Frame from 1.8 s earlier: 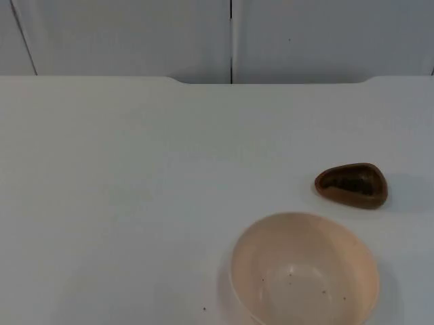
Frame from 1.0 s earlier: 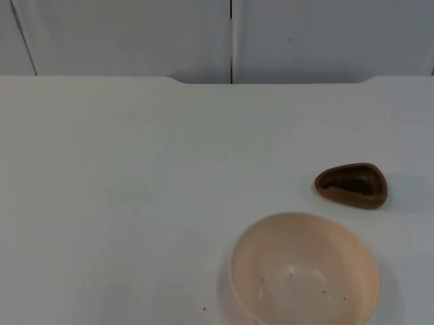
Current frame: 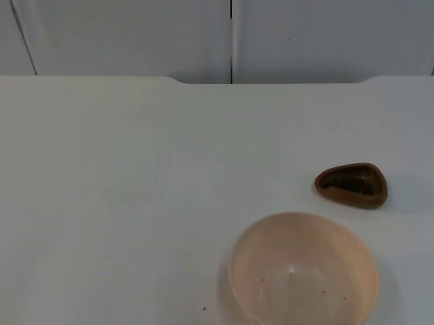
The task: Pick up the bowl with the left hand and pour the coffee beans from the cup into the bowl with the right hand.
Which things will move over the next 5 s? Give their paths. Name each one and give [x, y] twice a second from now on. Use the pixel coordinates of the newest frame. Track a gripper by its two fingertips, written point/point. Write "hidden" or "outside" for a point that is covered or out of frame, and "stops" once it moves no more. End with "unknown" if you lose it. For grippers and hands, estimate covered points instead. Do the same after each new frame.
peach bowl: [304, 274] [304, 274] [304, 274] [304, 274] [304, 274] [304, 274] [304, 274] [304, 274] [304, 274] [278, 263] [257, 252]
robot's left gripper: outside outside outside/[55, 56] [87, 141]/[155, 145] [122, 196]/[187, 201] [166, 233]/[231, 241] [183, 258]/[246, 258] [180, 276]/[242, 275] [185, 269]/[243, 263] [209, 265]/[225, 263] [211, 267]/[211, 267]

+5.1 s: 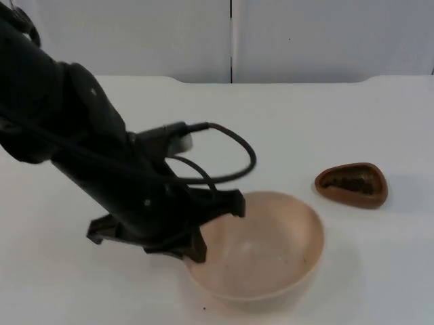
peach bowl: [254, 251] [213, 224] [172, 198] [154, 183] [142, 172] [132, 163] [134, 166] [135, 168] stops
robot's left gripper: [199, 254]/[200, 254] [132, 192]/[133, 192] [113, 195]/[114, 195] [107, 184]/[108, 184] [87, 169]/[88, 169] [76, 164]/[77, 164] [76, 172]/[77, 171] [78, 175]/[79, 174] stops

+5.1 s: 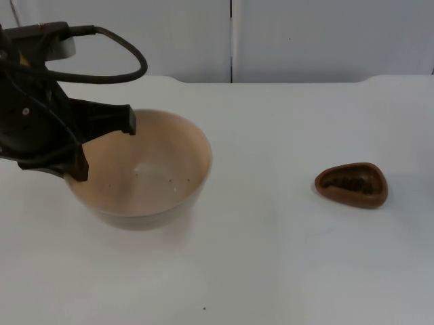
small brown wooden cup: [353, 186] [353, 186] [353, 186] [353, 186] [353, 186] [353, 186] [353, 186] [353, 186] [353, 186] [354, 184] [360, 179]
coffee beans: [349, 185] [349, 185] [349, 185] [349, 185] [349, 185] [349, 185] [349, 185] [349, 185] [349, 185] [350, 184] [356, 177]
robot's right gripper: outside outside outside [417, 164]/outside [391, 166]/outside [373, 182]/[429, 181] [372, 186]/[421, 186] [373, 187]/[416, 187] [377, 185]/[410, 185] [376, 182]/[405, 182] [387, 182]/[393, 182]

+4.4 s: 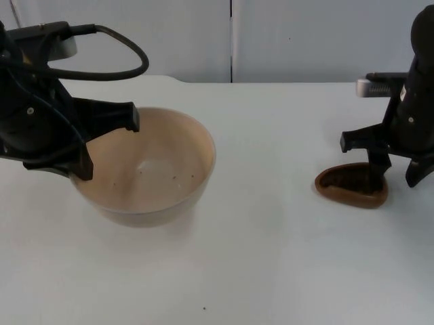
small brown wooden cup: [353, 186] [359, 180] [364, 175] [386, 145] [417, 108] [427, 95] [382, 64] [260, 38] [204, 53] [201, 32] [176, 1]
coffee beans: [349, 185] [355, 179] [361, 172] [381, 142] [413, 104] [422, 92] [376, 63] [253, 40] [197, 58] [192, 37] [165, 7]
robot's right gripper: [376, 182]/[405, 182] [385, 182]/[395, 182] [388, 182]/[394, 182] [412, 139]/[418, 138] outside outside [414, 70]/[421, 67] [283, 9]/[290, 6] [222, 33]/[228, 29] outside outside

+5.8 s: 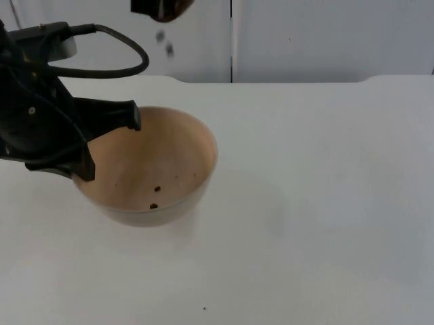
peach bowl: [144, 166] [144, 166] [144, 166] [145, 166] [145, 165] [146, 165] [147, 164] [147, 163] [148, 189] [149, 215] [146, 216]
small brown wooden cup: [172, 1] [181, 8] hidden hidden hidden [180, 7] [215, 37] [236, 72] [285, 116] [334, 161] [333, 184]
coffee beans: [164, 16] [164, 70] [150, 145] [150, 200] [151, 199] [151, 198] [152, 197] [153, 196] [152, 220] [151, 244] [148, 247]
robot's left gripper: [88, 174]/[89, 173] [88, 174]/[89, 174] [88, 174]/[89, 174] [89, 174]/[90, 174] [90, 174]/[90, 174] [90, 174]/[91, 174] [91, 173]/[92, 173] [91, 173]/[92, 173] [94, 182]/[95, 182] [96, 219]/[97, 219] [96, 219]/[97, 219]
robot's right gripper: outside outside outside outside outside outside outside [254, 44]/[260, 40] [311, 55]/[317, 52] [353, 144]/[358, 142] [357, 187]/[362, 185]

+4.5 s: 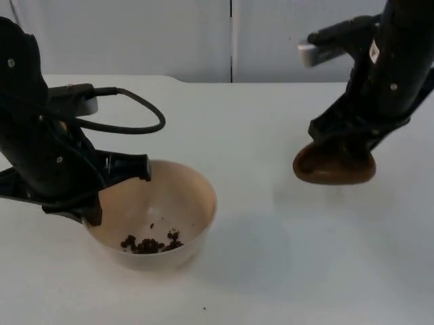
peach bowl: [149, 215] [146, 216] [144, 218] [141, 221] [139, 225] stops
small brown wooden cup: [334, 161] [333, 184] [333, 207] [333, 216] [331, 216] [321, 217] stops
coffee beans: [151, 244] [148, 247] [145, 249] [145, 252] stops
robot's left gripper: [96, 219]/[97, 219] [96, 219]/[97, 219] [92, 216]/[92, 216] [90, 222]/[91, 222] [67, 222]/[115, 220] [67, 186]/[116, 183] [38, 101]/[93, 93] outside/[19, 15] outside outside outside
robot's right gripper: [353, 144]/[358, 142] [357, 187]/[362, 185] [352, 207]/[358, 205] [353, 206]/[358, 204] [341, 211]/[365, 201] [331, 182]/[369, 167] [363, 98]/[409, 84] [419, 1]/outside outside outside outside

